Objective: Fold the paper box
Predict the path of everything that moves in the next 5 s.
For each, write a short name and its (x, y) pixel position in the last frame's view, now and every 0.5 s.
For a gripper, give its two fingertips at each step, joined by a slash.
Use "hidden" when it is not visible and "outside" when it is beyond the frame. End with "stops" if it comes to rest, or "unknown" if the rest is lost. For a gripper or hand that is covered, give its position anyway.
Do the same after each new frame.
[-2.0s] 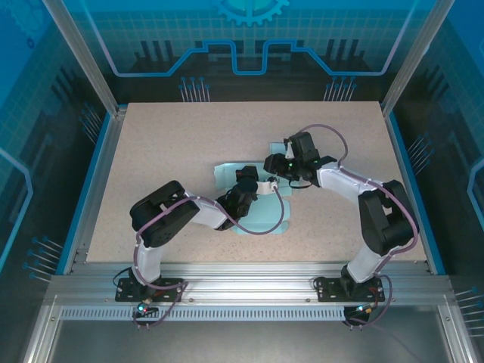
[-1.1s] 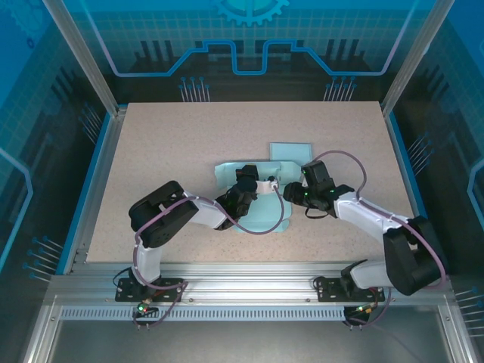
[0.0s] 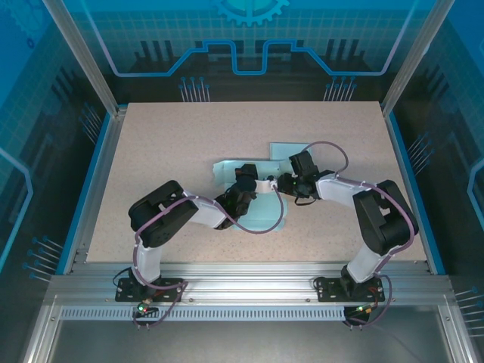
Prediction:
teal foldable paper box: (256, 191) (257, 189) (257, 187) (259, 183) (262, 180) (262, 182) (260, 187) (257, 189) (253, 190) stops
robot's left gripper: (252, 165)/(252, 165) (254, 163)/(254, 163) (250, 162)/(250, 162) (253, 157)/(253, 157) (255, 155)/(255, 155) (255, 158)/(255, 158) (256, 163)/(256, 163) (254, 163)/(254, 163) (253, 163)/(253, 163) stops
robot's right gripper: (280, 186)/(290, 188) (278, 182)/(286, 184) (270, 188)/(277, 190) (283, 184)/(294, 187) (323, 180)/(341, 189) (315, 170)/(331, 177) (300, 164)/(312, 168) (293, 170)/(305, 173) (286, 175)/(297, 177) (279, 176)/(290, 177) (278, 182)/(289, 182)

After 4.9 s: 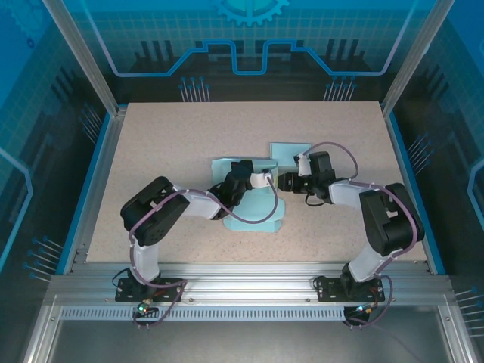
teal foldable paper box: (250, 193) (252, 189) (253, 188) (253, 187) (257, 188) (264, 191) (271, 195) (277, 197) (278, 195) stops
robot's left gripper: (250, 163)/(250, 163) (251, 159)/(251, 159) (251, 159)/(251, 159) (252, 159)/(252, 160) (256, 162)/(256, 162) (259, 158)/(261, 176) (234, 141)/(259, 158) (198, 163)/(225, 163) (214, 177)/(237, 174) (223, 169)/(246, 165) (226, 172)/(250, 169)
robot's right gripper: (278, 182)/(289, 182) (279, 183)/(290, 183) (277, 180)/(288, 179) (272, 180)/(283, 178) (274, 177)/(284, 175) (280, 175)/(285, 174) (290, 174)/(291, 174) (297, 179)/(298, 179) (297, 179)/(298, 179) (301, 178)/(302, 178) (301, 179)/(302, 179)

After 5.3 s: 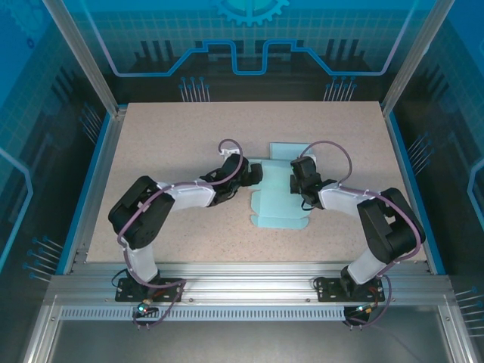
robot's left gripper: (232, 172)/(256, 169) (229, 173)/(253, 171) (210, 187)/(233, 181) (229, 203)/(252, 200) (239, 193)/(260, 190) (246, 187)/(263, 186) (258, 182)/(275, 184) (252, 181)/(269, 183) (236, 176)/(259, 178) (249, 177)/(271, 180) (216, 168)/(238, 168)

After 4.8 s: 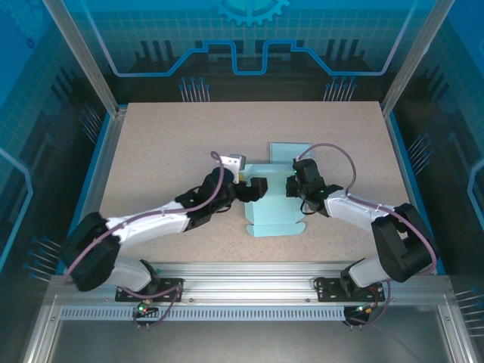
teal foldable paper box: (274, 199) (273, 198) (272, 199) (273, 199) (274, 200) (273, 200) (271, 197) (267, 195) (262, 195) (257, 195) (253, 194)
robot's left gripper: (242, 176)/(264, 179) (193, 172)/(210, 167) (212, 183)/(223, 181) (228, 185)/(238, 184) (237, 189)/(247, 188) (242, 183)/(252, 185) (245, 173)/(253, 177) (244, 170)/(249, 171) (240, 167)/(243, 167) (233, 165)/(238, 165) (225, 168)/(235, 168)
robot's right gripper: (293, 181)/(294, 181) (293, 181)/(294, 181) (293, 181)/(294, 181) (292, 182)/(294, 182) (292, 182)/(294, 182) (292, 182)/(293, 182) (291, 182)/(292, 182) (289, 182)/(290, 182) (285, 179)/(286, 179) (280, 179)/(281, 179) (277, 182)/(278, 182)

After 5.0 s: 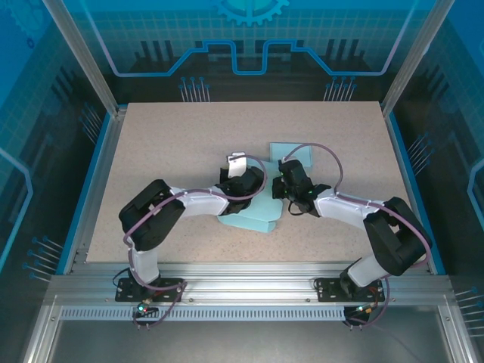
teal foldable paper box: (253, 194) (255, 198) (258, 201) (256, 201) (267, 217) (266, 207) (268, 206) stops
robot's left gripper: (225, 168)/(235, 168) (223, 176)/(239, 176) (222, 178)/(246, 178) (188, 171)/(214, 167) (176, 175)/(201, 168) (179, 174)/(203, 167) (178, 172)/(202, 165) (178, 174)/(202, 167) (184, 180)/(204, 174) (209, 201)/(224, 200) (220, 210)/(233, 211)
robot's right gripper: (277, 182)/(278, 182) (279, 185)/(280, 185) (279, 186)/(280, 186) (268, 180)/(269, 180) (280, 204)/(281, 203) (281, 199)/(282, 199) (282, 197)/(286, 192) (262, 187)/(276, 171) (259, 175)/(285, 157) (310, 205)/(342, 202) (301, 207)/(329, 208)

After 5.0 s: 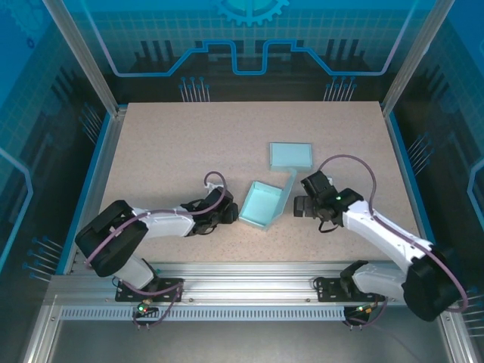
teal foldable paper box: (268, 203) (274, 200) (279, 197) (279, 197) (279, 196) (278, 193) (277, 185) (274, 179) (268, 180) (262, 183) (257, 185)
robot's left gripper: (220, 210)/(233, 210) (246, 219)/(259, 221) (240, 189)/(253, 197) (245, 186)/(253, 195) (247, 188)/(254, 196) (250, 193)/(251, 194) (249, 189)/(250, 190) (245, 186)/(246, 187) (229, 190)/(236, 194) (228, 190)/(238, 197) (214, 172)/(229, 177)
robot's right gripper: (301, 207)/(330, 208) (290, 185)/(315, 186) (316, 175)/(344, 179) (327, 187)/(356, 193) (329, 191)/(359, 197) (329, 192)/(358, 198) (329, 192)/(358, 198) (328, 193)/(356, 199) (320, 196)/(347, 201) (315, 197)/(342, 200) (304, 196)/(329, 196)

